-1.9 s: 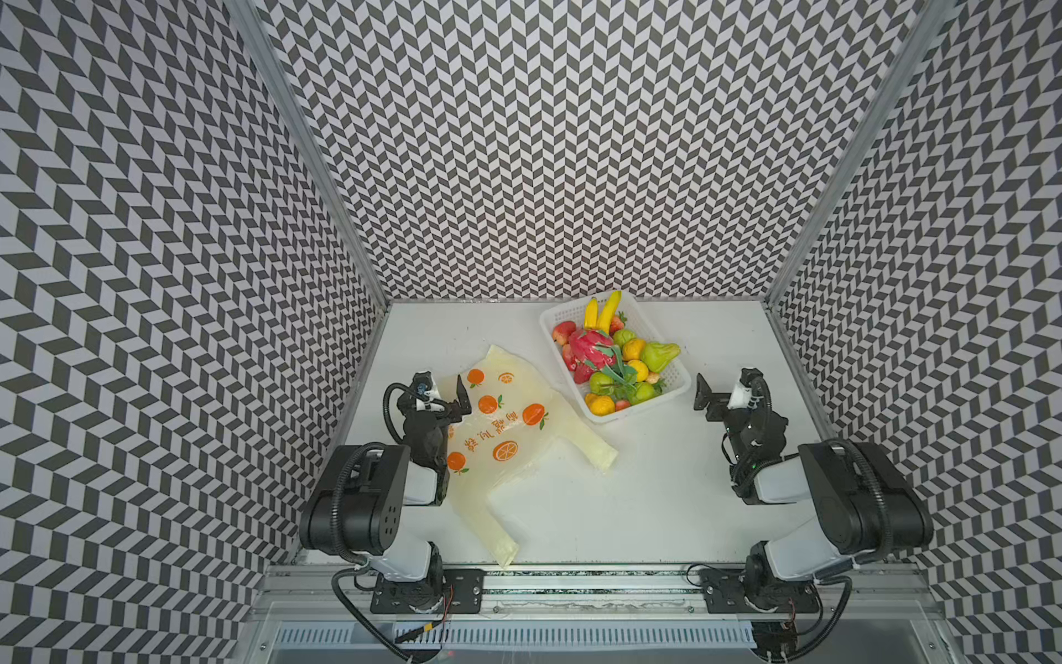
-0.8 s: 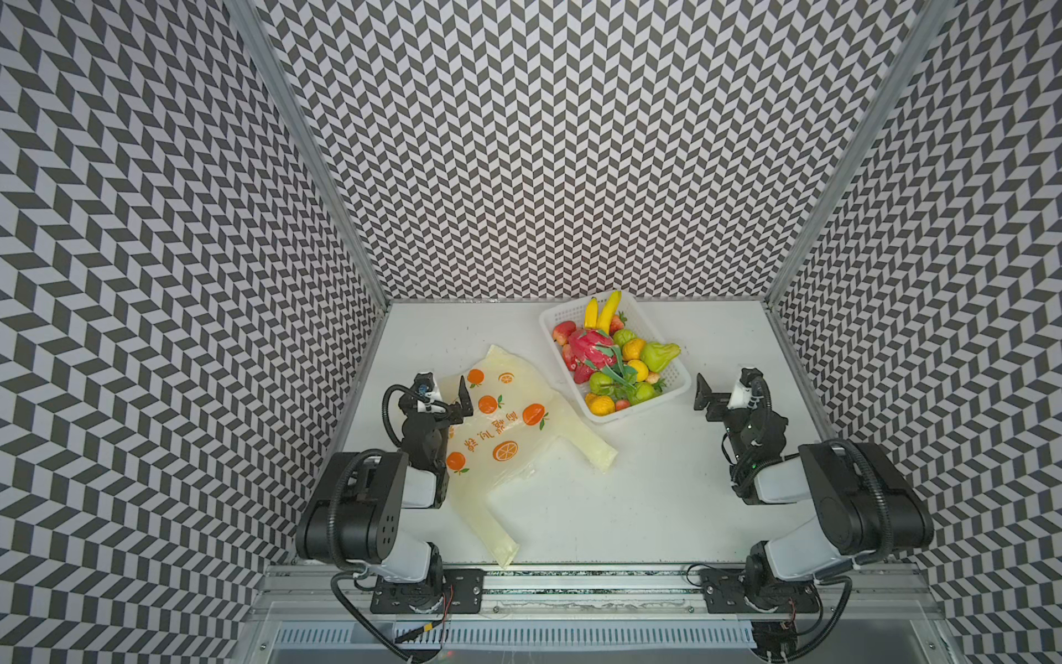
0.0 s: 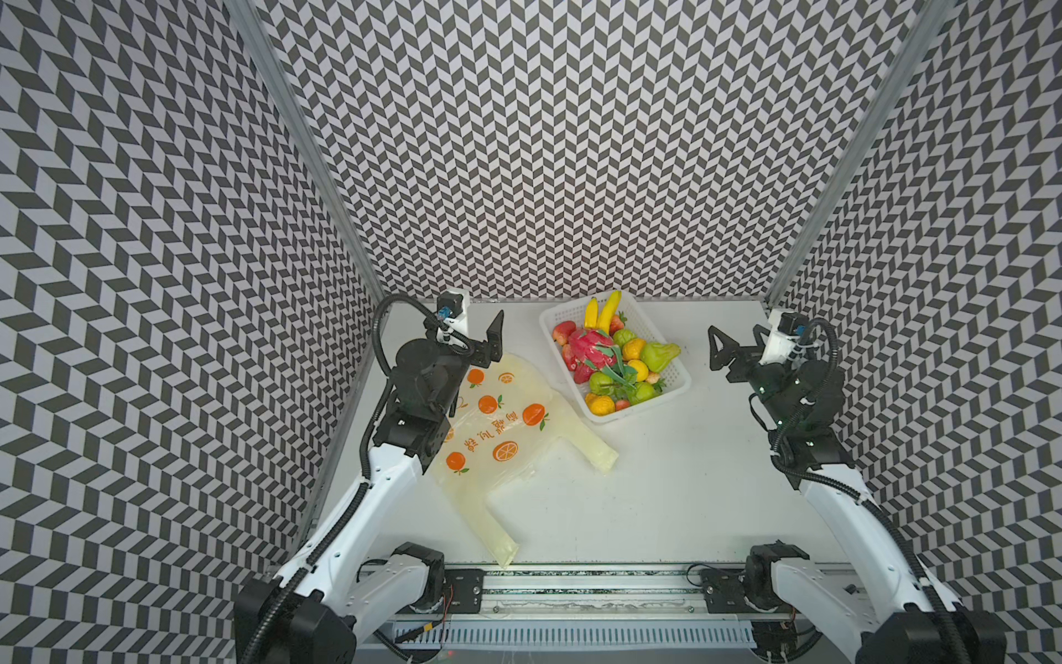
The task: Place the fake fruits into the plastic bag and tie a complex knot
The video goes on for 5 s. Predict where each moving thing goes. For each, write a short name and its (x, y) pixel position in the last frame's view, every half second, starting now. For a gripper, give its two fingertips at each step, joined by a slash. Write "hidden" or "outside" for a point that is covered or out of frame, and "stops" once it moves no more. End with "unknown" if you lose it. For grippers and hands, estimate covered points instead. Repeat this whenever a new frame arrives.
cream plastic bag with orange print: (494, 435) (494, 435) (494, 435) (493, 434) (490, 430) (505, 439) (516, 435) (521, 435) (525, 436) (541, 434) (549, 432)
robot's left gripper: (460, 303)/(501, 313) (502, 382)/(532, 407) (524, 423)/(549, 452) (525, 433)/(545, 457) (531, 442)/(535, 446) (534, 410)/(535, 411) (537, 376)/(538, 376) (542, 382)/(542, 382) (545, 383)/(545, 383) (528, 388)/(549, 405) (552, 439)/(582, 464)
robot's right gripper: (710, 328)/(751, 327) (696, 347)/(732, 343) (699, 349)/(736, 345) (699, 351)/(737, 347) (700, 351)/(739, 347) (692, 357)/(727, 351) (621, 417)/(637, 406) (576, 419)/(594, 414) (560, 401)/(567, 403) (568, 391)/(569, 391) (571, 392)/(571, 392)

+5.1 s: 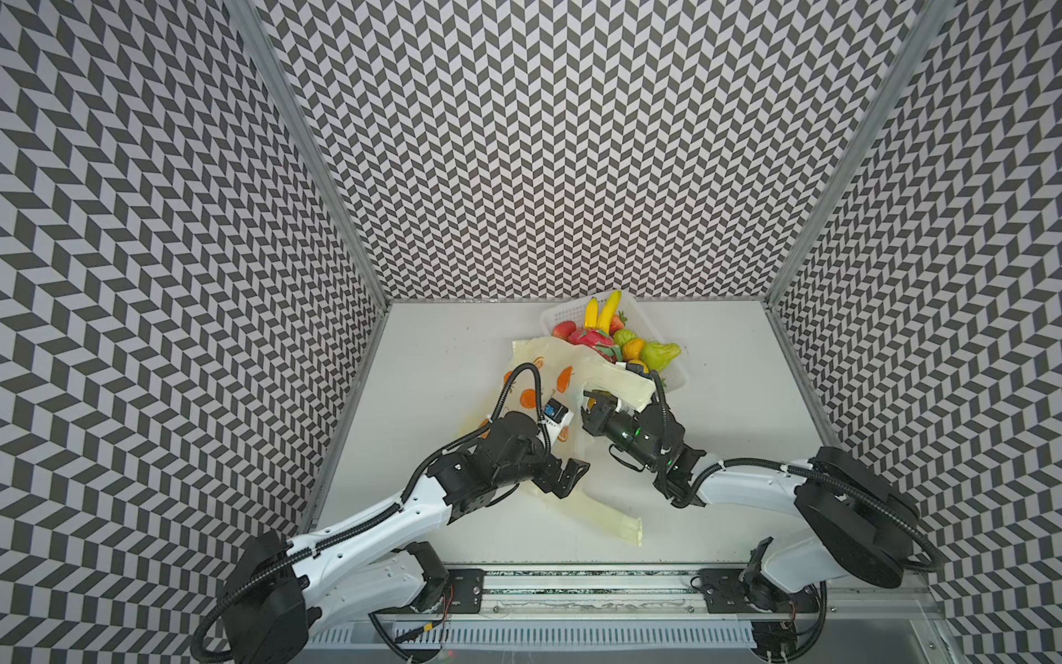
cream plastic bag with orange print: (549, 432) (553, 435) (556, 435) (523, 398) (519, 405) (531, 403) (529, 412) (546, 418) (550, 423) (539, 420) (528, 417)
robot's left gripper: (555, 439)/(588, 466) (549, 415)/(586, 436) (545, 406)/(546, 407) (479, 348)/(480, 349) (496, 360)/(497, 361) (509, 365)/(510, 366) (504, 363)/(516, 369) (508, 402)/(538, 421) (522, 406)/(553, 415) (504, 379)/(505, 379) (510, 381)/(511, 382)
robot's right gripper: (571, 391)/(572, 391) (574, 396)/(574, 396) (577, 403)/(578, 403) (597, 399)/(598, 399) (585, 414)/(607, 397) (561, 408)/(592, 370) (565, 369)/(566, 368) (564, 360)/(565, 359) (562, 366)/(563, 366) (613, 360)/(614, 359) (592, 362)/(593, 362)

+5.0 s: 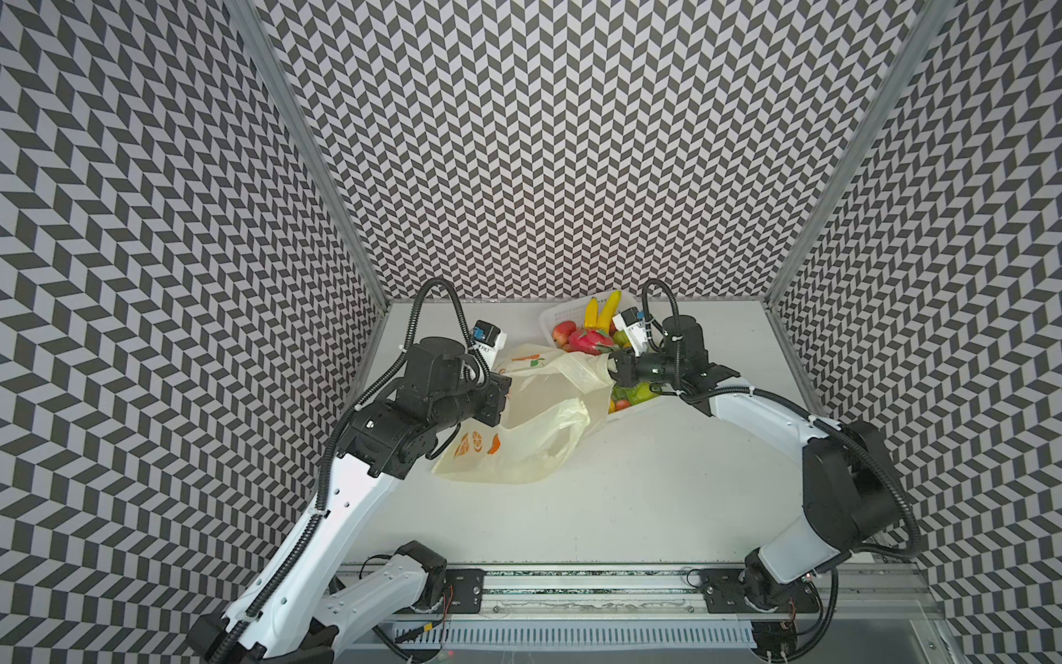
cream plastic bag with orange print: (528, 417) (526, 412) (526, 398) (518, 395) (516, 398) (516, 400) (514, 401) (509, 402) (498, 405) (488, 407) (503, 407)
robot's left gripper: (510, 381)/(511, 382) (509, 376)/(509, 376) (501, 364)/(502, 364) (485, 358)/(485, 358) (485, 358)/(485, 358) (485, 359)/(485, 359) (484, 362)/(485, 362) (480, 363)/(480, 363) stops
robot's right gripper: (592, 362)/(593, 362) (600, 371)/(620, 363) (625, 370)/(654, 359) (618, 356)/(651, 347) (583, 349)/(614, 338) (575, 349)/(604, 338) (580, 345)/(608, 336) (591, 331)/(620, 322) (582, 362)/(613, 350) (577, 354)/(607, 340) (573, 360)/(600, 341)

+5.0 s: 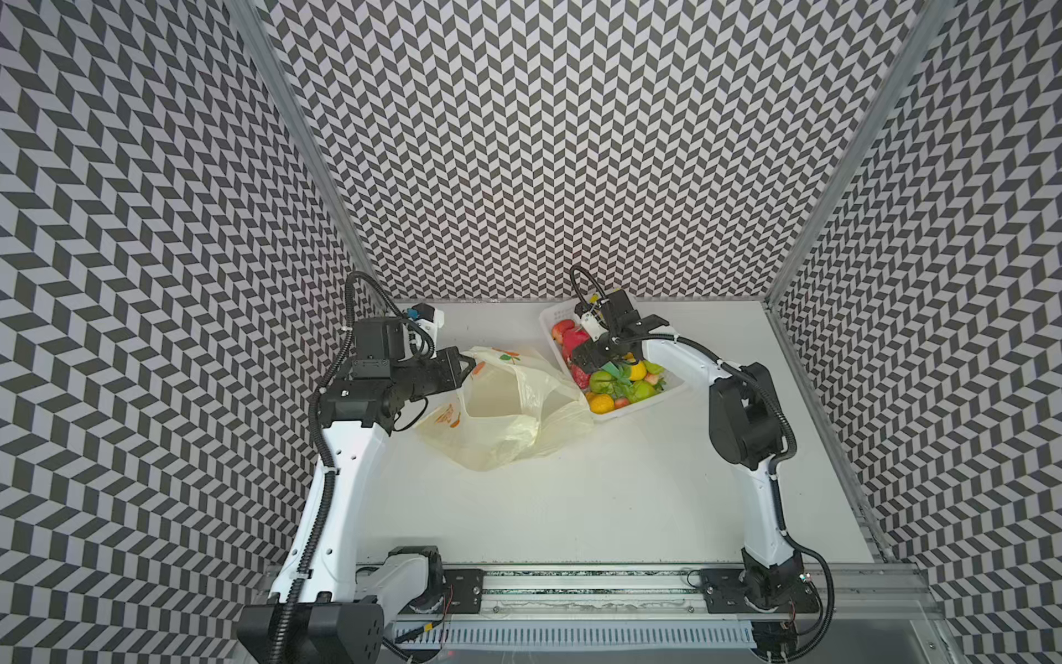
cream plastic bag with orange print: (503, 407) (506, 407) (513, 407) (513, 407) (512, 407) (510, 406) (508, 405) (517, 402) (520, 411) (520, 418) (527, 425)
pink dragon fruit with green leaves: (586, 350) (586, 349) (611, 325) (634, 310) (626, 394) (587, 446) (557, 424) (548, 385) (551, 366) (549, 364) (548, 373)
robot's left gripper: (475, 362)/(475, 362) (481, 366)/(482, 366) (487, 363)/(488, 363) (491, 362)/(492, 362) (496, 362)/(497, 362) (500, 363)/(501, 363) (504, 366)/(505, 366) (508, 371)/(508, 371) (519, 391)/(520, 391) (524, 400)/(525, 401) (528, 391)/(528, 391)
robot's right gripper: (573, 360)/(600, 341) (570, 354)/(595, 338) (594, 333)/(621, 321) (614, 319)/(642, 307) (613, 407)/(631, 388) (570, 478)/(587, 458) (539, 447)/(561, 432) (528, 403)/(551, 390) (535, 375)/(557, 365) (536, 360)/(556, 358) (532, 367)/(552, 366)

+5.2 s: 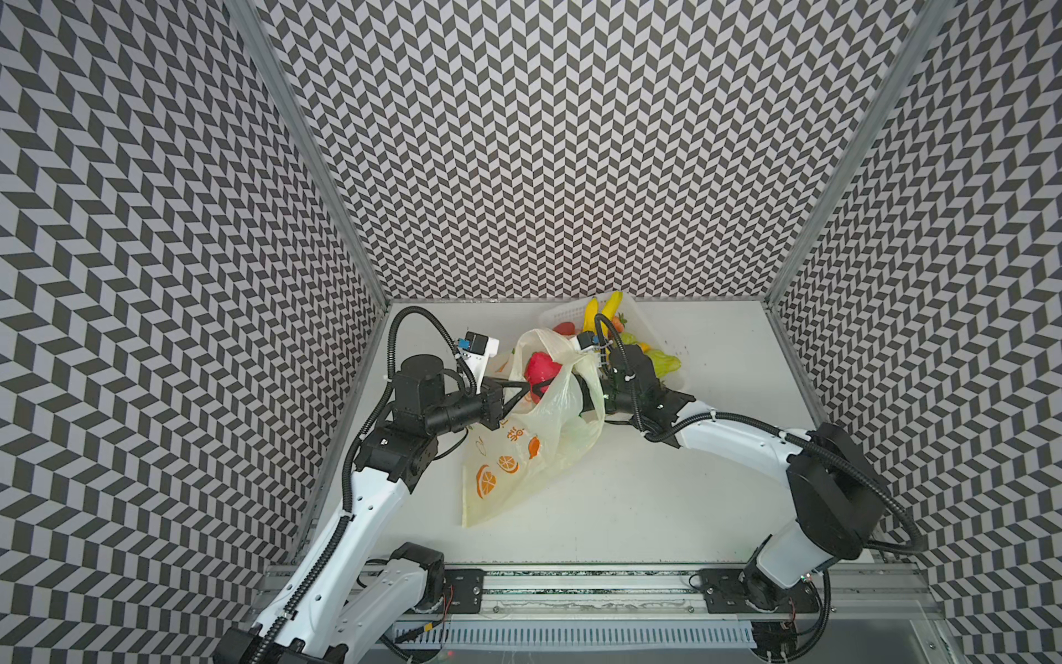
pink dragon fruit with green leaves: (548, 377) (545, 400) (542, 405) (536, 415) (531, 424) (528, 426) (527, 425) (526, 425) (526, 425) hidden hidden
robot's left gripper: (529, 386)/(530, 386) (537, 386)/(538, 387) (536, 380)/(536, 380) (535, 400)/(535, 400) (517, 390)/(518, 390) (511, 390)/(511, 390) (510, 390)/(511, 390) (507, 389)/(508, 389) (505, 389)/(505, 389) (493, 388)/(494, 388) (495, 389)/(496, 389)
robot's right gripper: (533, 389)/(554, 386) (525, 419)/(544, 402) (523, 423)/(541, 400) (519, 421)/(538, 394) (541, 418)/(562, 390) (565, 435)/(581, 405) (565, 459)/(571, 426) (582, 481)/(592, 450) (627, 391)/(649, 375) (629, 349)/(660, 341) (643, 372)/(666, 351)

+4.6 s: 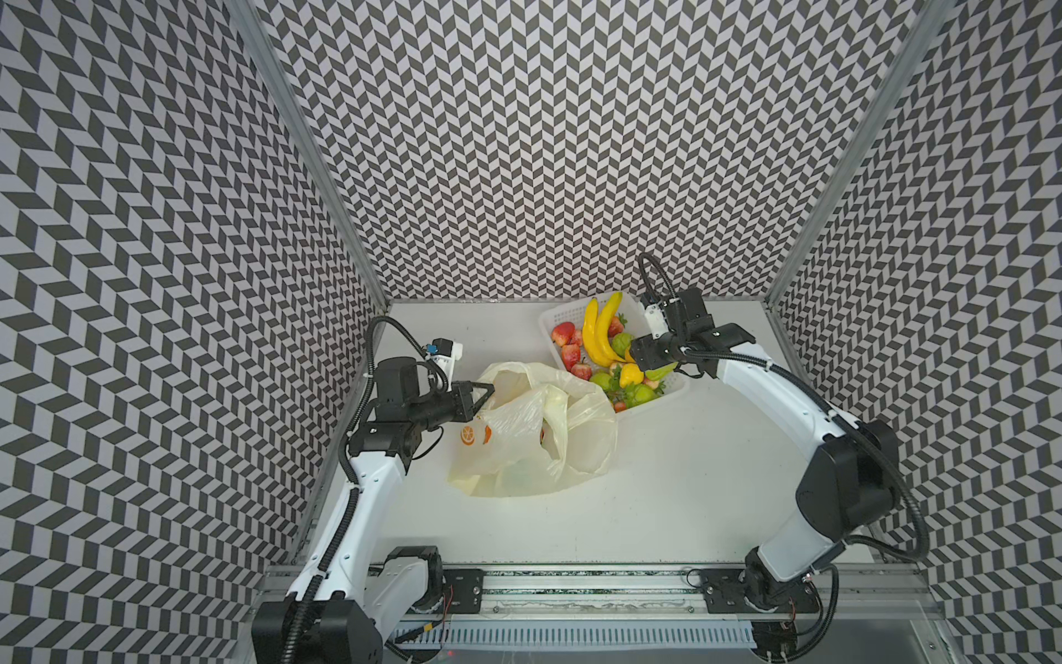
green pear: (660, 364) (659, 365) (659, 365) (659, 365) (660, 362) (656, 364) (640, 382) (618, 411) (595, 439) (569, 433) (562, 429)
robot's right gripper: (631, 352)/(659, 341) (645, 371)/(666, 348) (646, 376)/(665, 350) (646, 379)/(662, 357) (647, 373)/(664, 356) (644, 364)/(664, 353) (631, 368)/(647, 360) (600, 429)/(609, 415) (584, 454)/(594, 442) (560, 435)/(571, 424) (541, 429)/(553, 418)

